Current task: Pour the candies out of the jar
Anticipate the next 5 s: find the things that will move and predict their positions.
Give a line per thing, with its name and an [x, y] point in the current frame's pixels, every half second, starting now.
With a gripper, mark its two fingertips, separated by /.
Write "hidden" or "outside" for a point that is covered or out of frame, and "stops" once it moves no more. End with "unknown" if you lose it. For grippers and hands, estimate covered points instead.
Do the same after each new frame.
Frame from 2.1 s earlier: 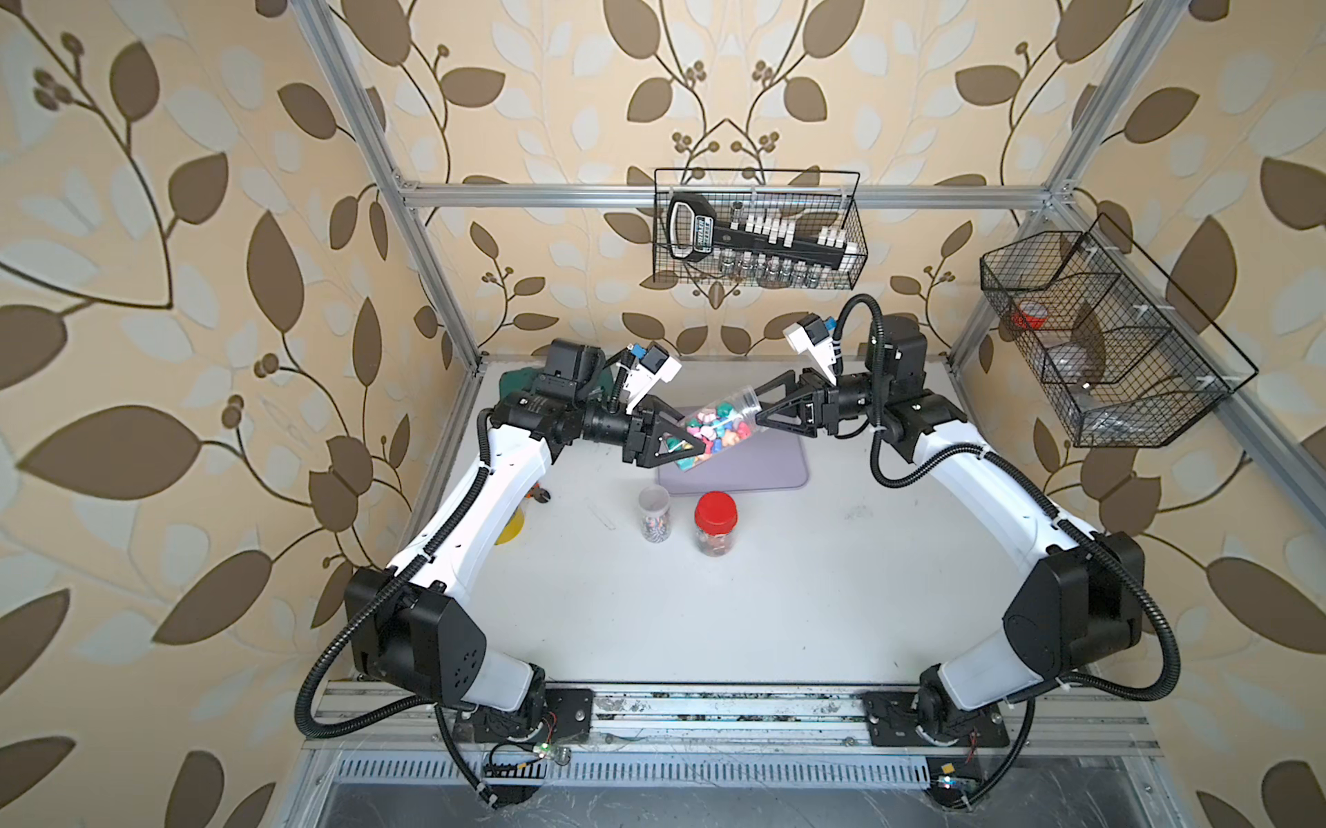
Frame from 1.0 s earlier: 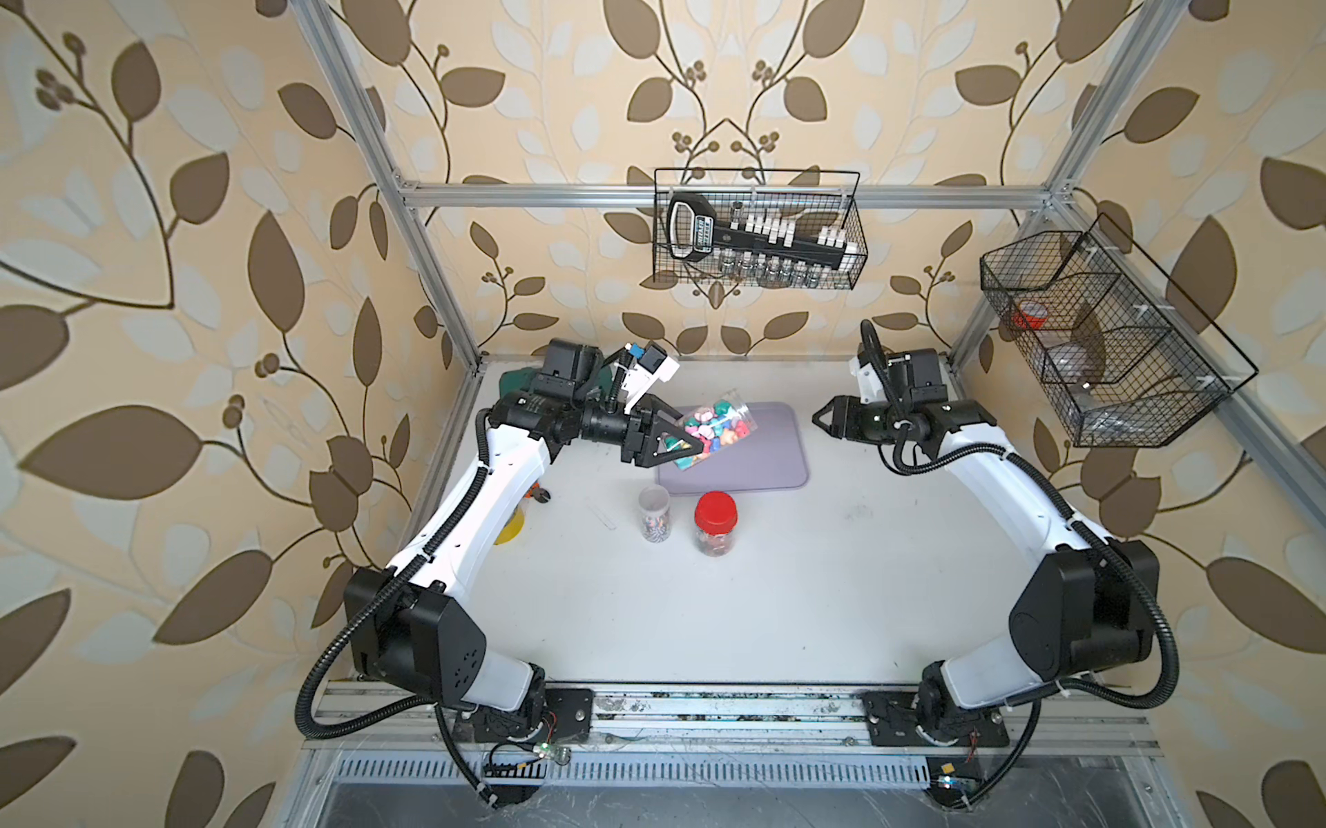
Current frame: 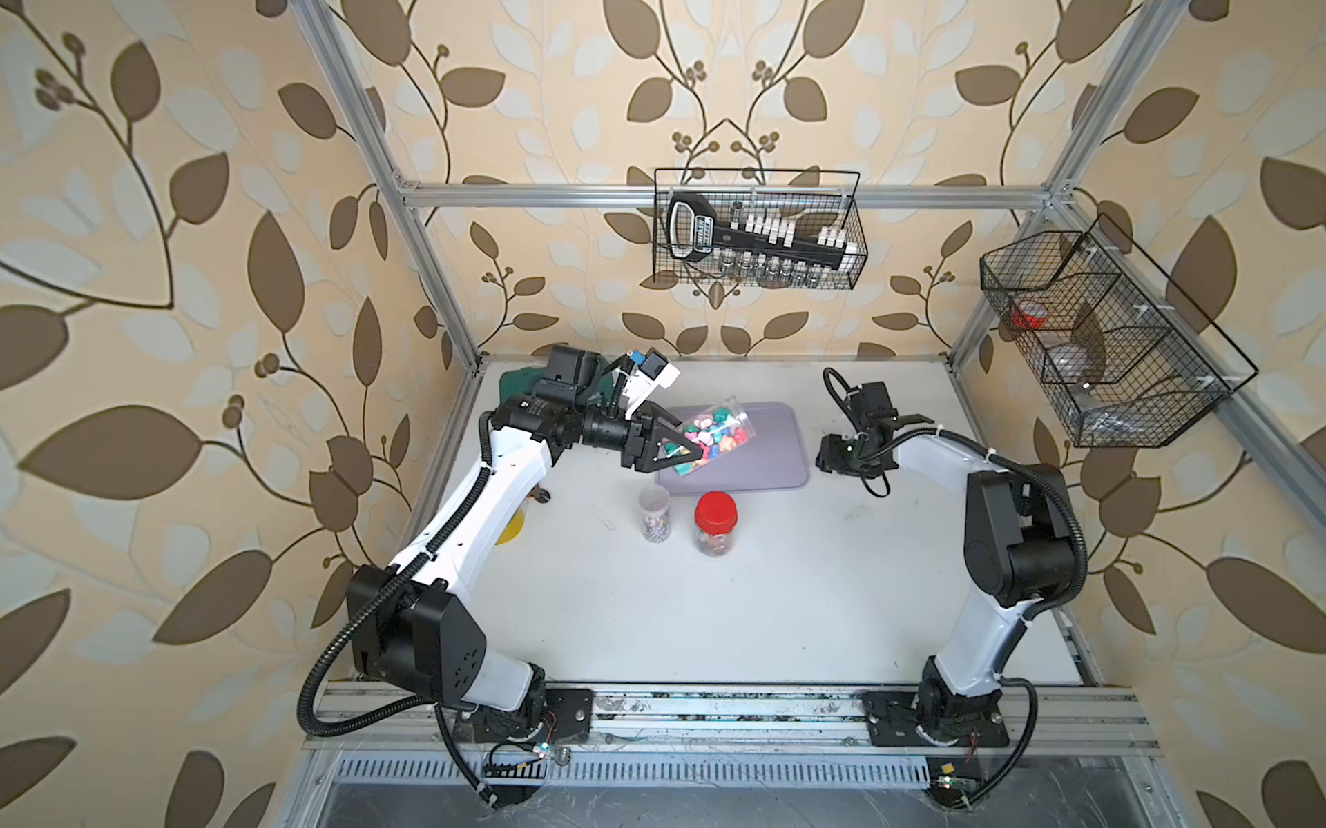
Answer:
clear plastic jar: [713, 435] [713, 435] [712, 435] [709, 437] [705, 442] [705, 446] [706, 450] [714, 452] [724, 453] [732, 452] [738, 450]
colourful candies: [713, 437] [713, 437] [712, 437] [709, 439] [704, 444] [704, 448] [704, 452] [717, 455] [732, 458] [747, 461] [760, 465]
robot's left gripper: [696, 437]/[702, 453] [695, 437]/[702, 453] [694, 438]/[703, 452] [689, 439]/[702, 452] [682, 448]/[698, 460] [685, 446]/[701, 458] [684, 452]/[701, 464] [690, 458]/[708, 471] [700, 456]/[718, 469] [707, 458]/[724, 472] [713, 460]/[730, 477]
robot's right gripper: [820, 462]/[846, 467] [820, 468]/[850, 472] [820, 458]/[858, 463] [820, 457]/[861, 465] [827, 466]/[868, 474] stops

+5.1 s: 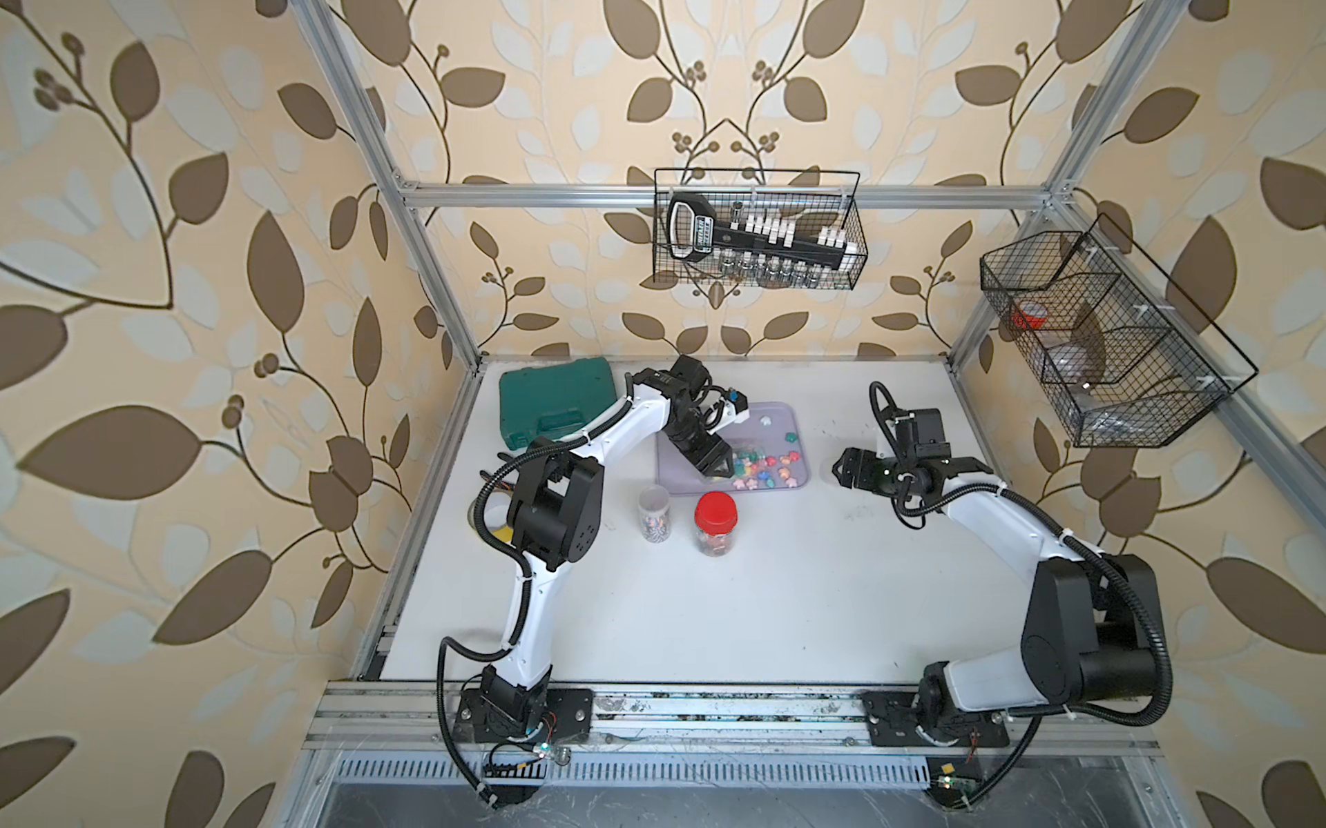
clear plastic jar: [740, 449] [744, 445] [744, 443] [748, 441] [752, 441] [744, 432] [728, 428] [717, 424] [726, 422] stops
robot's left gripper: [714, 458]/[731, 475] [719, 456]/[736, 474] [708, 454]/[727, 474] [707, 447]/[727, 470] [711, 449]/[729, 476] [710, 417]/[732, 445] [689, 415]/[714, 436] [689, 423]/[707, 444] [710, 430]/[717, 447] stops
robot's right gripper: [835, 469]/[874, 478] [833, 470]/[872, 479] [832, 471]/[870, 480] [832, 471]/[870, 480] [832, 471]/[870, 481] [828, 460]/[863, 469] [828, 397]/[855, 399] [820, 378]/[836, 376] [778, 407]/[790, 396] [765, 419]/[772, 409] [762, 425]/[765, 419]

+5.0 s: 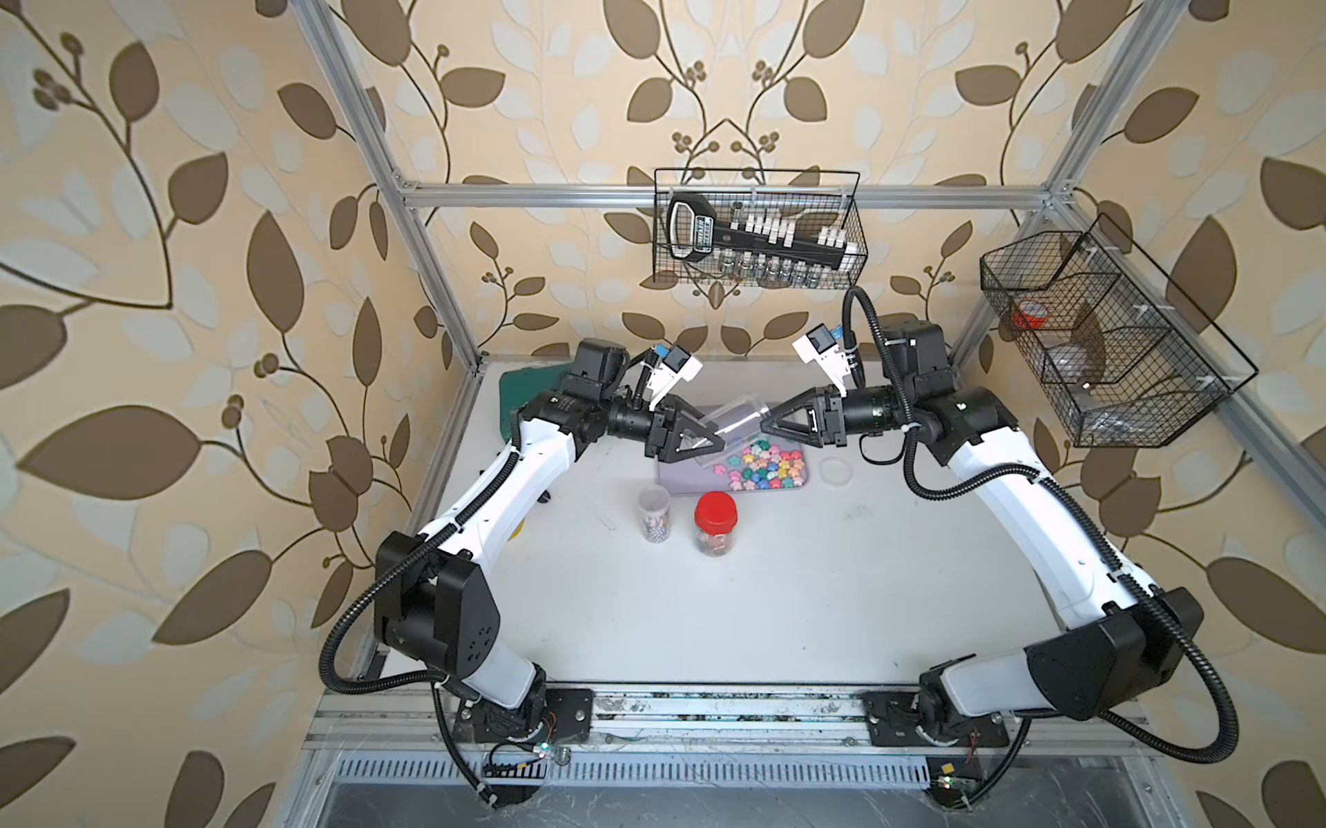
clear plastic jar: [731, 424] [734, 427] [734, 427] [735, 428] [770, 427] [806, 424] [824, 426] stops
robot's left gripper: [717, 429]/[722, 444] [717, 431]/[722, 446] [716, 430]/[720, 444] [714, 426]/[721, 448] [687, 405]/[711, 437] [665, 430]/[696, 460] [667, 434]/[697, 462] [670, 444]/[699, 471] stops
robot's right gripper: [762, 425]/[765, 419] [759, 424]/[760, 422] [757, 424]/[758, 424] [757, 427]/[758, 427] [788, 418]/[789, 418] [807, 400]/[809, 400] [816, 415]/[817, 415] [822, 415]/[824, 415] [818, 418]/[820, 418] [816, 417]/[821, 417] [818, 409]/[829, 409]

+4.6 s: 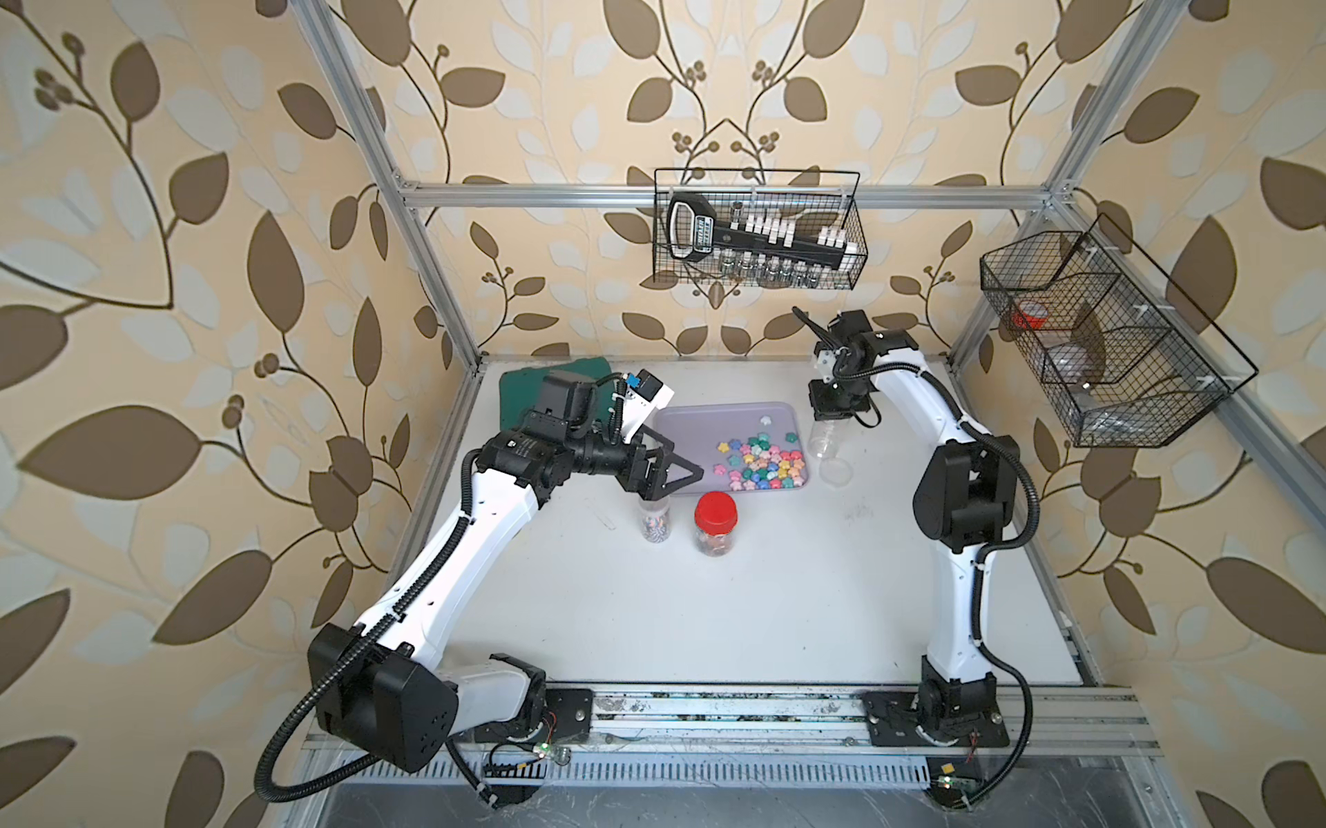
robot's left gripper: [674, 448]/[701, 473] [674, 445]/[702, 468] [646, 403]/[689, 421] [619, 428]/[669, 436] [613, 428]/[664, 434] [604, 441]/[656, 446] [591, 438]/[645, 443] stops
robot's right gripper: [817, 417]/[823, 416] [816, 398]/[835, 397] [782, 398]/[827, 391] [759, 455]/[804, 444] [732, 485]/[776, 469] [710, 500]/[756, 480] [703, 517]/[747, 497] [701, 517]/[739, 498] [703, 515]/[731, 500] stops

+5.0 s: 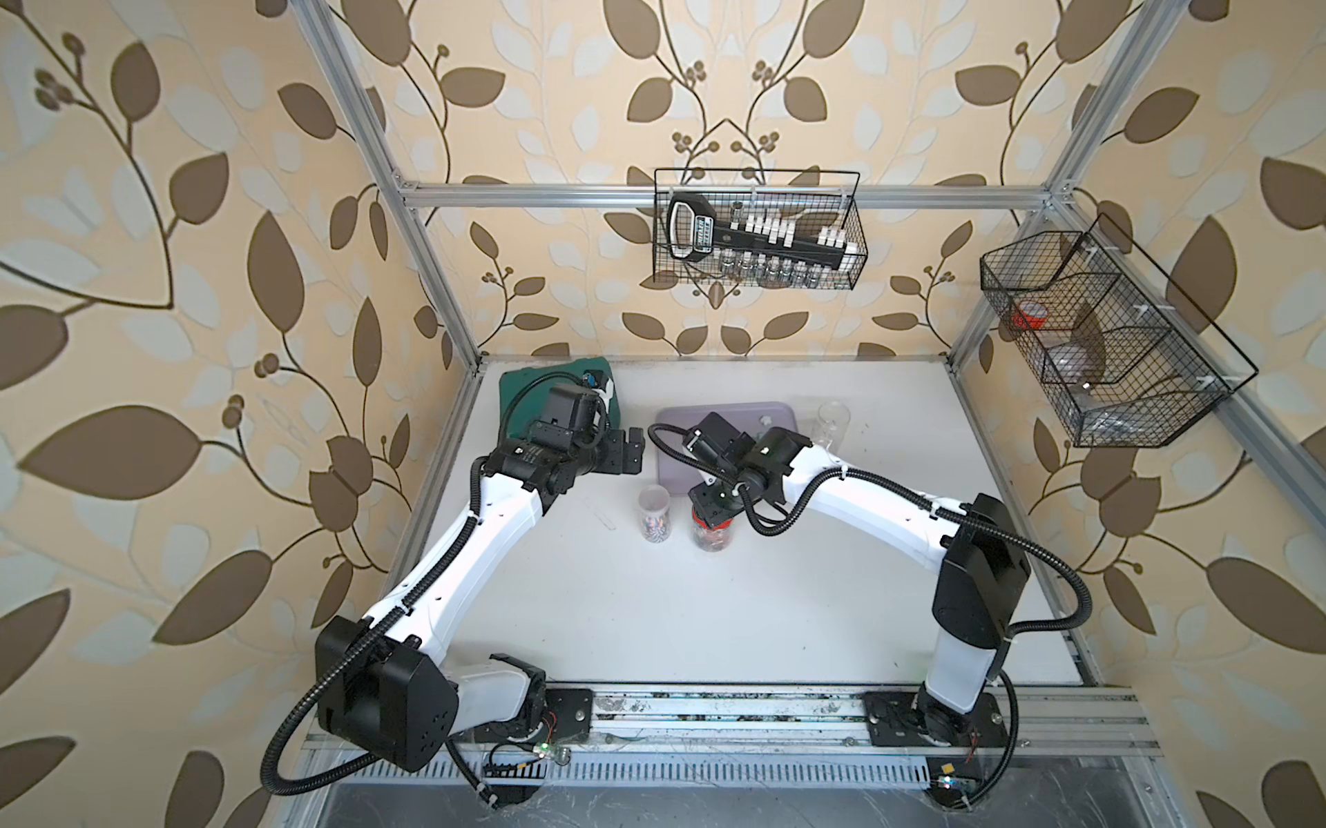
red-lidded jar: [713, 520] [736, 503] [748, 514] [750, 517] [748, 514] [749, 498] [755, 465] [742, 464] [730, 459] stops
robot's left gripper: [588, 440]/[642, 444] [590, 440]/[644, 445] [595, 442]/[648, 447] [598, 442]/[651, 448] [598, 443]/[651, 448] [625, 446]/[672, 458] [681, 466]/[703, 491] [693, 466]/[707, 494] [707, 465]/[716, 490] [717, 473]/[722, 494] [717, 473]/[722, 497]
robot's right gripper: [701, 512]/[727, 497] [725, 493]/[751, 481] [739, 506]/[765, 493] [740, 517]/[775, 500] [738, 514]/[766, 501] [742, 492]/[769, 481] [761, 446]/[784, 442] [758, 445]/[775, 443] [751, 436]/[763, 436] stops

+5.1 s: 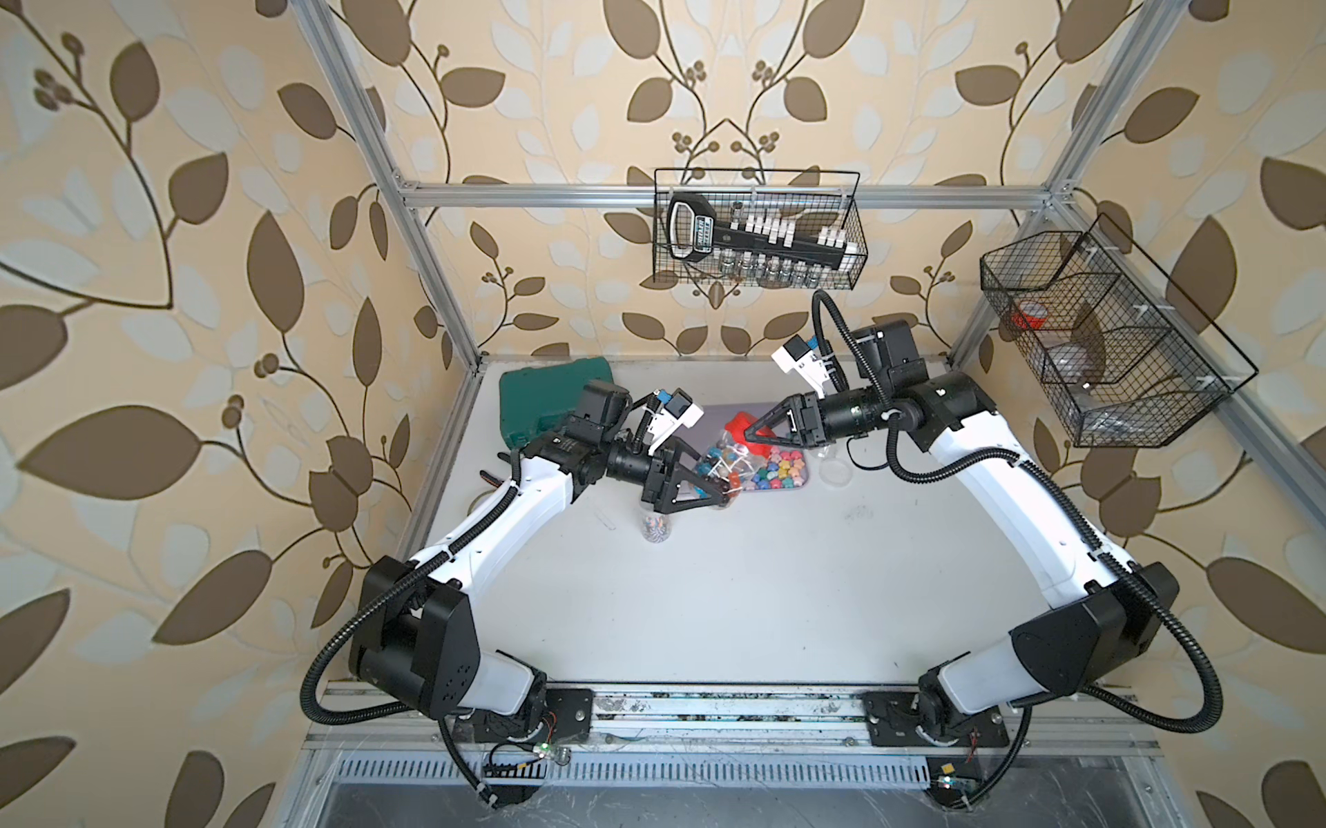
red-lidded jar: [725, 457] [721, 457] [721, 460] [725, 457] [722, 459] [715, 467] [707, 479] stops
robot's left gripper: [718, 473]/[722, 498] [723, 476]/[726, 502] [724, 479]/[727, 499] [724, 475]/[728, 496] [718, 474]/[725, 497] [693, 480]/[711, 503] [681, 490]/[702, 522] [675, 487]/[696, 522] [675, 486]/[696, 521] [676, 487]/[697, 522] [687, 485]/[708, 519]
robot's right gripper: [747, 434]/[758, 435] [743, 431]/[753, 433] [743, 434]/[753, 435] [749, 434]/[758, 435] [749, 435]/[757, 436] [759, 422]/[771, 424] [747, 433]/[761, 440] [729, 449]/[741, 456] [722, 458]/[730, 464] stops

